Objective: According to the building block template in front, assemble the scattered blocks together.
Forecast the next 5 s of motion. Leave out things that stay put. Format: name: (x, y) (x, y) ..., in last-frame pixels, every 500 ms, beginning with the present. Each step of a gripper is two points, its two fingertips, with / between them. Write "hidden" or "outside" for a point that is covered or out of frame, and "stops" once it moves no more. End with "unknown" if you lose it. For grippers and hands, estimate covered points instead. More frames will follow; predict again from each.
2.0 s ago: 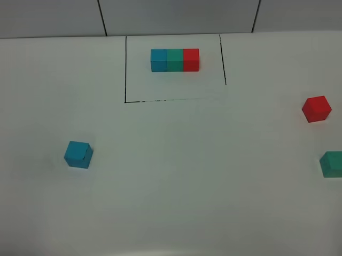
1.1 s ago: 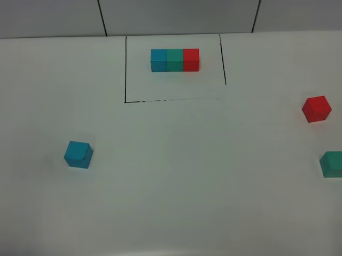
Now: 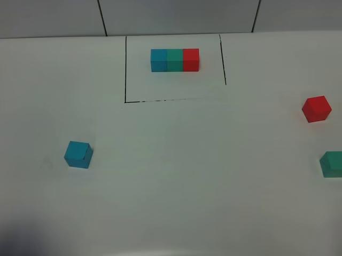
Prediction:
blue cube: (79, 155) (79, 155) (79, 155) (79, 155) (79, 155) (79, 155) (77, 153) (108, 124) (133, 125) (158, 126) (173, 128)
left gripper: outside outside (74, 161)/(62, 150) (84, 159)/(57, 148) (87, 163)/(48, 156) (92, 167)/(53, 161) (85, 163)/(62, 159) (113, 137)/(102, 126) (135, 139)/(129, 123) (157, 142)/(155, 123) (169, 143)/(171, 122)

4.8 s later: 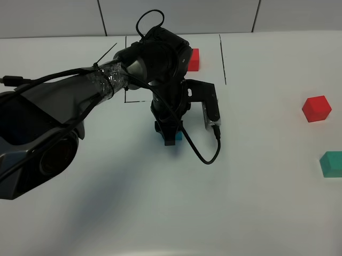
left gripper: (170, 143)/(171, 122) (168, 143)/(171, 122) (168, 143)/(170, 119) (165, 122)/(161, 106) (135, 105)/(128, 97) (87, 103)/(81, 94) (39, 101)/(34, 91) outside outside outside outside

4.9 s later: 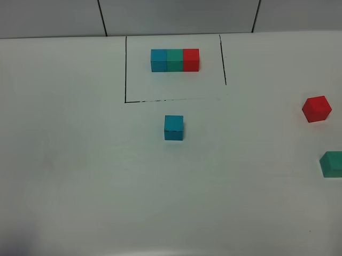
right gripper: outside outside outside outside outside outside outside outside outside (307, 167)/(340, 154) (311, 173)/(341, 161)

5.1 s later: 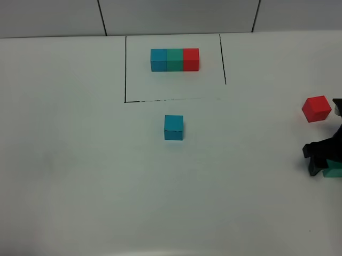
green cube: (333, 164) (312, 148) (246, 132) (212, 127) (203, 129) (200, 129) (196, 129) (194, 129) stops
right gripper: (313, 175)/(341, 163) (305, 164)/(321, 151) (251, 150)/(252, 129) (219, 144)/(217, 122) (210, 146)/(208, 124) (206, 148)/(204, 124) (202, 148)/(201, 124) (200, 149)/(199, 124) stops

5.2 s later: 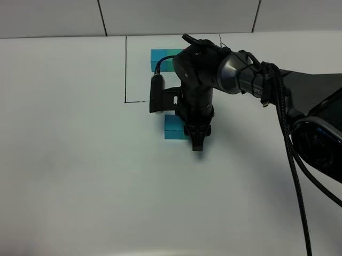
red cube: hidden hidden hidden hidden (317, 109) (317, 109) (317, 109) (318, 109) (288, 115) (242, 114) (222, 116)
right gripper: (198, 149)/(197, 124) (199, 149)/(197, 124) (199, 146)/(197, 122) (214, 131)/(211, 114) (278, 111)/(270, 100) (287, 114)/(290, 103) (297, 117)/(310, 105) (307, 118)/(326, 107) (288, 133)/(292, 114) (252, 136)/(247, 114) (235, 135)/(227, 117)

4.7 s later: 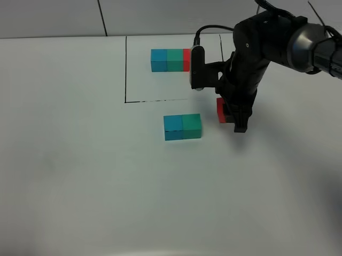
red cube: (227, 110) (220, 119) (214, 124) (212, 124) (211, 125) stops
right gripper: (239, 131)/(232, 112) (233, 138)/(224, 120) (227, 142)/(219, 124) (225, 143)/(217, 125) (224, 143)/(216, 125) (224, 144)/(215, 126) (223, 144)/(214, 126) (223, 143)/(214, 126) (255, 90)/(243, 87) (298, 63)/(284, 53) (330, 42)/(315, 27)

